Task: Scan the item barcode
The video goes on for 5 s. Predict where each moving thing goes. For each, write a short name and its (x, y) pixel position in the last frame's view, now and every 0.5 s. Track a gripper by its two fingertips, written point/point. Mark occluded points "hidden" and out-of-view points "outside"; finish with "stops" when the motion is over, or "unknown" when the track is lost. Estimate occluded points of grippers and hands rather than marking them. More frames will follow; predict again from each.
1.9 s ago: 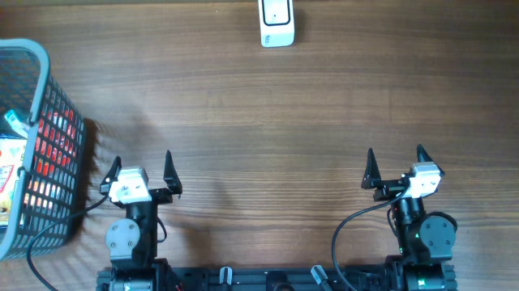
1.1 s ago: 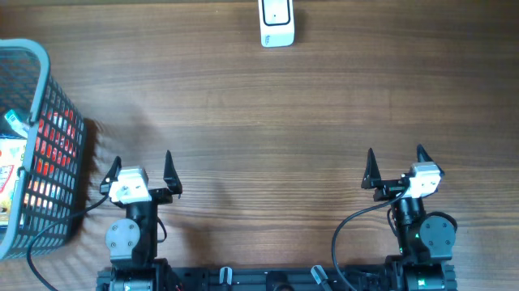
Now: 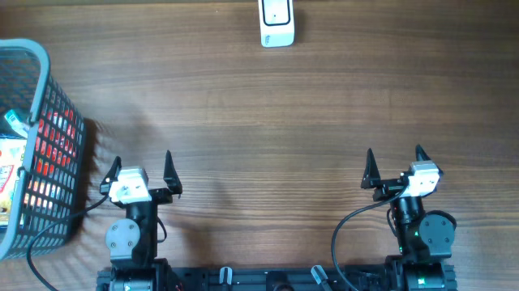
red snack packet: (54, 143) (54, 143) (54, 143) (54, 143) (54, 143) (54, 143) (54, 143) (54, 143) (54, 142) (52, 129) (32, 107)
robot's left gripper: (121, 158)/(165, 153) (121, 158)/(165, 153) (123, 156)/(167, 152) (150, 115)/(201, 150) (45, 70)/(112, 74) outside/(19, 80) outside outside/(15, 132) (46, 159)/(61, 124) (60, 148)/(62, 142) (24, 116)/(24, 115)

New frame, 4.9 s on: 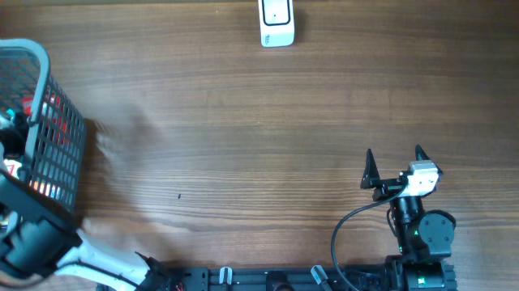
red snack packet: (43, 118) (1, 78) (201, 112) (238, 129) (234, 139) stops
pale yellow bag with blue edges: (5, 179) (5, 179) (5, 179) hidden hidden (5, 179) (6, 178) (9, 173) (8, 173) hidden (221, 62)
robot's left gripper: (56, 135)/(57, 134) outside (223, 116)/(225, 116) (196, 108)/(231, 92) (39, 91)/(77, 55) outside (14, 173)/(22, 135) (21, 184)/(35, 156) (30, 150)/(30, 150) (13, 26)/(13, 26) (262, 75)/(263, 75)

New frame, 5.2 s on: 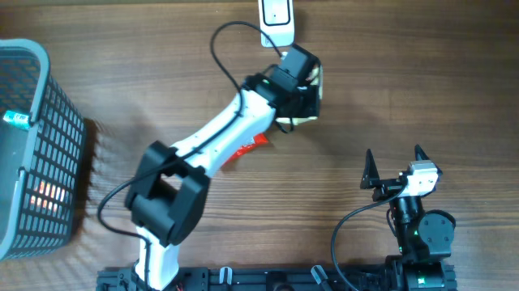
pale yellow bag with blue edges: (298, 91) (308, 112) stops
small orange pack: (47, 195) (47, 195) (47, 195) (49, 195) (51, 194) (35, 135) (177, 115) (259, 147) (272, 156) stops
robot's left gripper: (310, 104)/(311, 104) (222, 50)/(264, 39) outside (27, 205)/(33, 167) (42, 196)/(43, 190) outside (156, 84)/(156, 84) (239, 124)/(276, 111) (40, 71)/(81, 34) outside (17, 136)/(23, 105)

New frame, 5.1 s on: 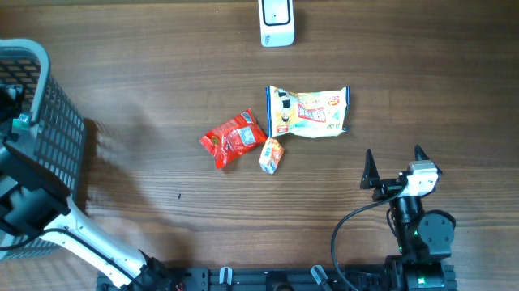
pale yellow bag with blue edges: (308, 112) (308, 112) (308, 112) (308, 112) (308, 112) (308, 112) (308, 112) (308, 112) (317, 115) (334, 123) (335, 124)
small teal pack: (19, 120) hidden hidden (215, 64) (236, 90) (254, 112) stops
robot's left gripper: (17, 134)/(24, 103) (35, 129)/(35, 128) outside (272, 121)/(273, 120) (210, 117)/(235, 111) (83, 178)/(133, 146) (144, 164)/(182, 135) (185, 161)/(222, 140) stops
robot's right gripper: (369, 151)/(414, 147) (369, 151)/(414, 147) (369, 151)/(414, 147) (369, 151)/(414, 147) (369, 151)/(414, 147) (369, 151)/(414, 147) (343, 165)/(370, 149) (341, 100)/(371, 103) (291, 105)/(291, 105) (338, 90)/(339, 90) (319, 113)/(319, 113)

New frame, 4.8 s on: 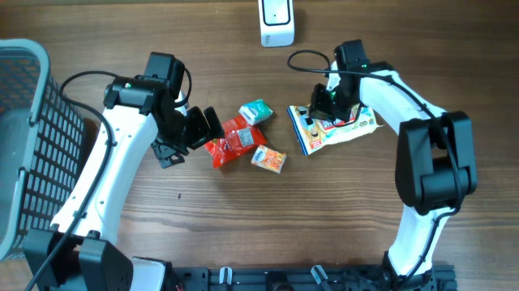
pale yellow bag with blue edges: (332, 124) (341, 122) (347, 121) (358, 130) (371, 143) (341, 142) (344, 142) (347, 142) (349, 143) (348, 146) (348, 148)
robot's right gripper: (311, 115)/(311, 115) (355, 100)/(355, 100) (392, 107)/(392, 107) (398, 147)/(398, 147) (386, 151)/(386, 151) (307, 143)/(310, 144) (365, 133)/(368, 134) (385, 151)/(386, 151) (363, 143)/(363, 143) (312, 139)/(315, 140) (401, 144)/(401, 144)

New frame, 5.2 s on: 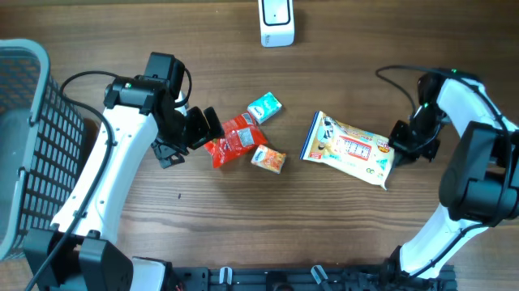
pale yellow bag with blue edges: (348, 150) (327, 107) (327, 107) (328, 109) (341, 123) (350, 135) (346, 135) (337, 128) (310, 99) (339, 159) (341, 159)
robot's left gripper: (186, 158)/(222, 137) (186, 158)/(222, 137) (186, 158)/(222, 137) (186, 158)/(222, 137) (186, 158)/(222, 137) (186, 158)/(222, 137) (186, 158)/(222, 137) (186, 158)/(222, 137) (186, 158)/(222, 137) (186, 157)/(222, 137) (292, 160)/(325, 154)
robot's right gripper: (395, 165)/(395, 166) (369, 90)/(376, 97) (268, 117)/(297, 139) (289, 106)/(308, 129) (334, 124)/(335, 124) (347, 131)/(384, 141) (349, 121)/(371, 141) (352, 129)/(353, 129) (330, 103)/(330, 103) (355, 160)/(364, 166) (356, 126)/(384, 141)

